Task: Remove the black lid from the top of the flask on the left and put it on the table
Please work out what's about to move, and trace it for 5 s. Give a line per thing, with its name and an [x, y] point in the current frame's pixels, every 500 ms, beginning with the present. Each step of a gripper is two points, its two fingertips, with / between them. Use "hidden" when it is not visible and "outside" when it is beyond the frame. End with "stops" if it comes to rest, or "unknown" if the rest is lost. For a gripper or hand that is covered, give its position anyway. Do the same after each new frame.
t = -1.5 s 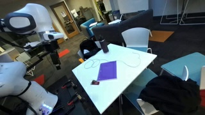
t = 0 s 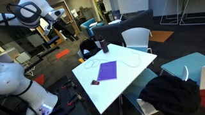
gripper: [78, 39]/[74, 41] [80, 38]/[75, 39] [88, 33]/[81, 34] [93, 33]/[86, 35] [99, 34]/[92, 37] [100, 36]/[93, 39] [103, 36]/[97, 39] [103, 33]/[97, 36] [103, 34]/[97, 36] [103, 35]/[97, 37] [102, 37]/[98, 38]

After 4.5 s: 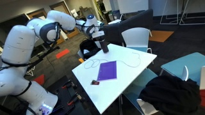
black flask lid: [101, 38] [101, 38] [101, 38] [101, 38] [101, 37] [101, 35] [102, 32] [106, 36] [110, 43] [112, 50] [113, 52]
gripper: [103, 35]/[97, 37] [102, 37]/[98, 38] [101, 37]/[100, 38] [101, 37]/[100, 37] [101, 36]/[99, 36] [101, 34]/[99, 34] [102, 31]/[101, 31] [109, 36]/[107, 36] [111, 43]/[110, 44] [112, 50]/[111, 50] [112, 55]/[111, 56]

